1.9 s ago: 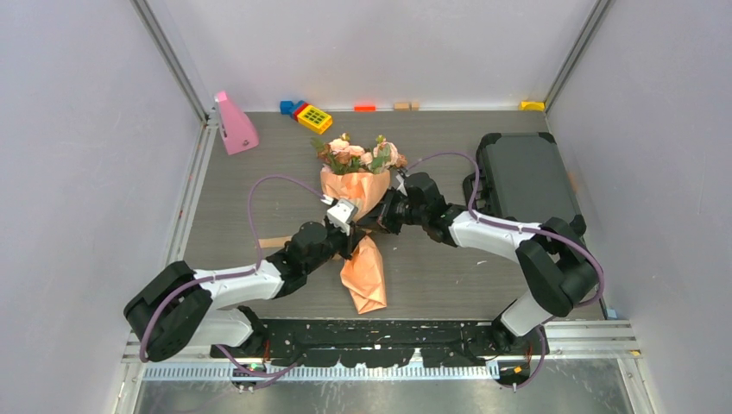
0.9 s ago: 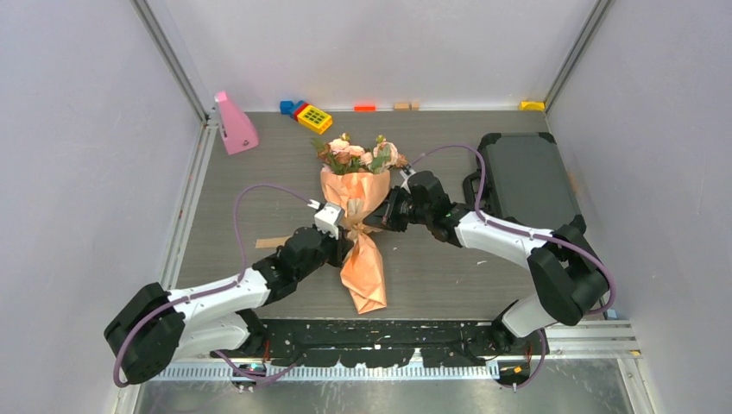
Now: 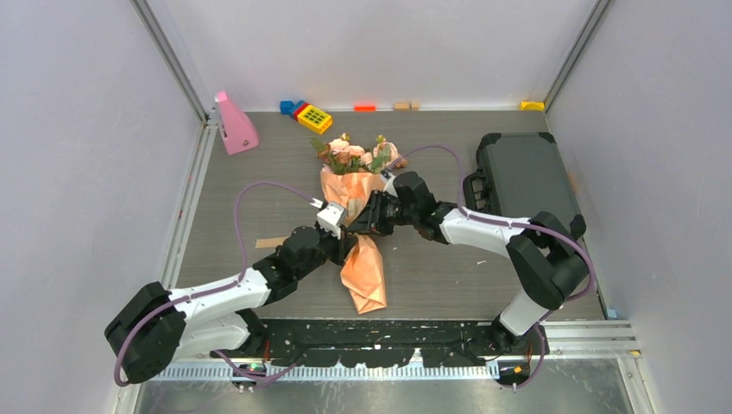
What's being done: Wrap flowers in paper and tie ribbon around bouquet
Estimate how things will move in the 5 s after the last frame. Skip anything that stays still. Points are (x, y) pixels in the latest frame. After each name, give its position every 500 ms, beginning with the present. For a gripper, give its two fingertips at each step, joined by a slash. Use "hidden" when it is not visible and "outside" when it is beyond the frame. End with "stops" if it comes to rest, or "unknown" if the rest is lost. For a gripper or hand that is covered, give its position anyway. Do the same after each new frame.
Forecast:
tan ribbon: (331, 236) (331, 236) (331, 236) (332, 237) (335, 245) (337, 245) (339, 243) (344, 240) (354, 238) (364, 237) (367, 236)
robot's left gripper: (356, 237)/(357, 237) (313, 218)/(347, 221) (266, 233)/(295, 220) (290, 238)/(314, 227) (297, 271)/(316, 264) (310, 265)/(324, 263) (312, 269)/(312, 269) (304, 269)/(305, 269) (336, 274)/(336, 274) (398, 262)/(399, 262) (420, 262)/(421, 262)
robot's right gripper: (349, 229)/(352, 231) (358, 225)/(358, 225) (359, 224)/(359, 224) (359, 227)/(359, 227) (359, 228)/(359, 228) (358, 228)/(358, 228) (360, 225)/(360, 225) (350, 201)/(350, 201) (349, 195)/(349, 195) stops

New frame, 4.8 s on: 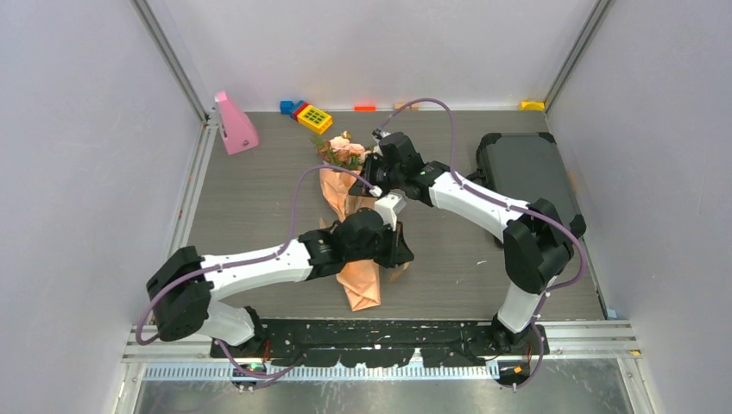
tan ribbon: (367, 234) (368, 237) (368, 240) (368, 242) stops
robot's left gripper: (413, 256)/(413, 256) (410, 263)/(423, 272) (355, 239)/(386, 254) (306, 232)/(338, 225) (311, 236)/(340, 225) (335, 247)/(357, 240) (339, 252)/(357, 248) (340, 262)/(355, 260) (343, 263)/(353, 261) stops
robot's right gripper: (350, 193)/(350, 193) (356, 202)/(356, 202) (359, 215)/(359, 215) (349, 249)/(352, 247) (343, 270)/(351, 262) (348, 256)/(361, 246) (380, 238)/(389, 229) (369, 248)/(375, 241) (369, 257)/(373, 249) (371, 255)/(371, 255) (375, 239)/(375, 239)

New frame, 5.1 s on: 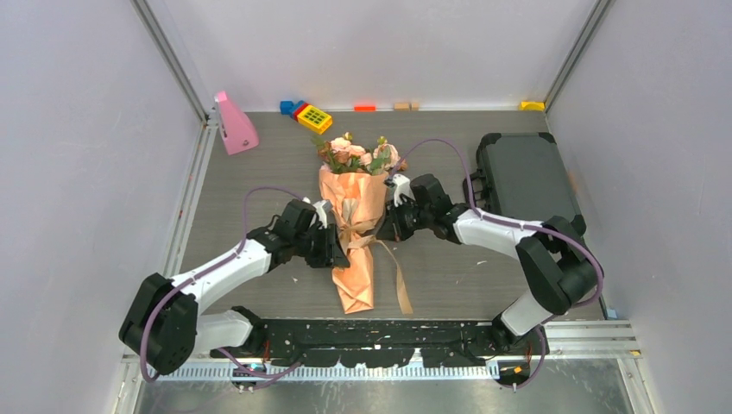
robot's left gripper: (341, 265)/(349, 264) (339, 264)/(348, 263) (335, 255)/(355, 254) (345, 250)/(354, 249) (345, 250)/(347, 250) (343, 254)/(345, 254) (343, 254)/(344, 254) (340, 253)/(342, 252) (338, 254)/(341, 253) (326, 237)/(349, 237) (344, 228)/(354, 229)
robot's right gripper: (378, 236)/(378, 236) (398, 228)/(398, 228) (380, 245)/(391, 237) (377, 244)/(391, 232) (378, 243)/(389, 231) (372, 248)/(379, 237) (368, 248)/(373, 242) (377, 245)/(377, 245) (380, 239)/(380, 239) (374, 247)/(374, 247) (369, 246)/(369, 246)

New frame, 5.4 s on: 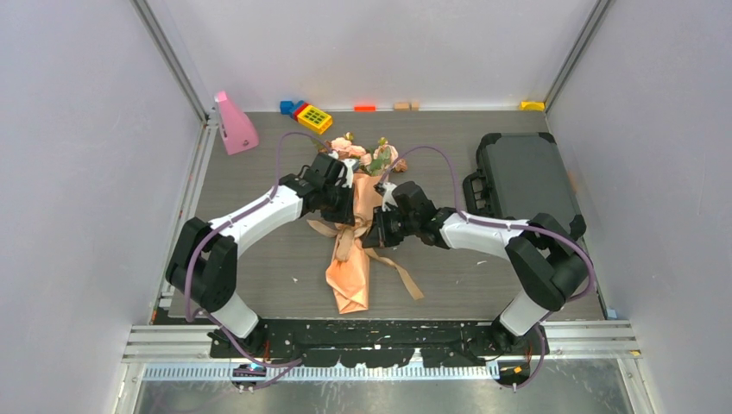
robot's left gripper: (354, 223)/(355, 223) (356, 225)/(356, 225) (353, 225)/(354, 225) (354, 223)/(355, 223) (357, 222)/(357, 222) (358, 224)/(360, 224) (339, 216)/(360, 216) (339, 219)/(347, 218) (347, 219)/(355, 217) (352, 220)/(360, 218) (355, 220)/(355, 220)
robot's right gripper: (364, 245)/(364, 245) (357, 236)/(358, 236) (363, 240)/(365, 239) (360, 232)/(360, 232) (365, 238)/(365, 238) (356, 230)/(356, 230) stops

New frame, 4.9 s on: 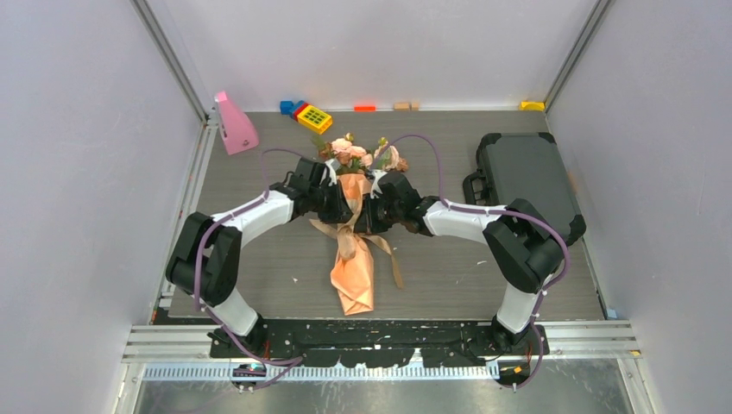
peach paper-wrapped bouquet: (356, 215) (355, 216) (354, 217) (353, 218) (352, 220) (353, 223) (357, 226) (357, 228) (361, 231) (364, 233) (366, 234)
robot's left gripper: (356, 221)/(356, 220) (353, 221)/(354, 221) (352, 221)/(353, 221) (350, 223)/(351, 223) (342, 221)/(345, 220) (343, 222)/(343, 222) (331, 218)/(332, 218) (327, 219)/(328, 219) (311, 217)/(311, 217) (299, 224)/(300, 224) (300, 226)/(301, 226)
robot's right gripper: (355, 230)/(355, 230) (362, 236)/(374, 233) (340, 249)/(355, 243) (338, 246)/(345, 244) (344, 249)/(345, 249) (345, 252)/(345, 252) (357, 256)/(357, 256) (363, 261)/(363, 261) (384, 268)/(384, 268) (397, 273)/(397, 273) (401, 272)/(401, 272)

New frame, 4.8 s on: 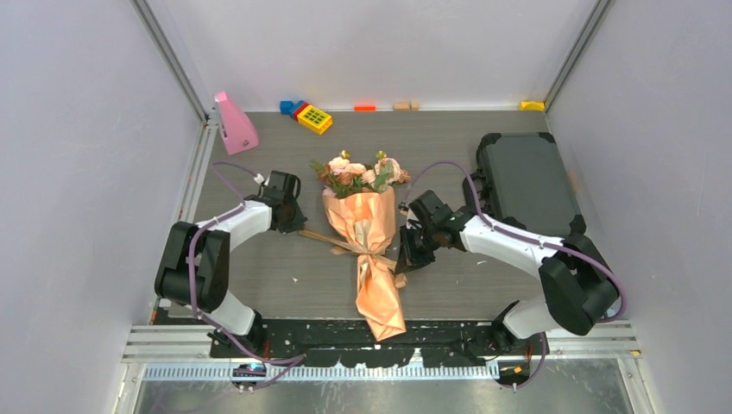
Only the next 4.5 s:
robot's left gripper: (299, 226)/(300, 226) (301, 226)/(302, 225) (292, 217)/(319, 204) (336, 222)/(357, 218) (341, 223)/(354, 221) (343, 224)/(343, 224) stops
robot's right gripper: (398, 271)/(398, 271) (400, 274)/(400, 274) (390, 253)/(409, 252) (382, 240)/(393, 241) (380, 246)/(385, 247) (388, 241)/(388, 241) (385, 241)/(392, 241) (376, 248)/(385, 248) (385, 249)/(385, 249) (399, 245)/(399, 245)

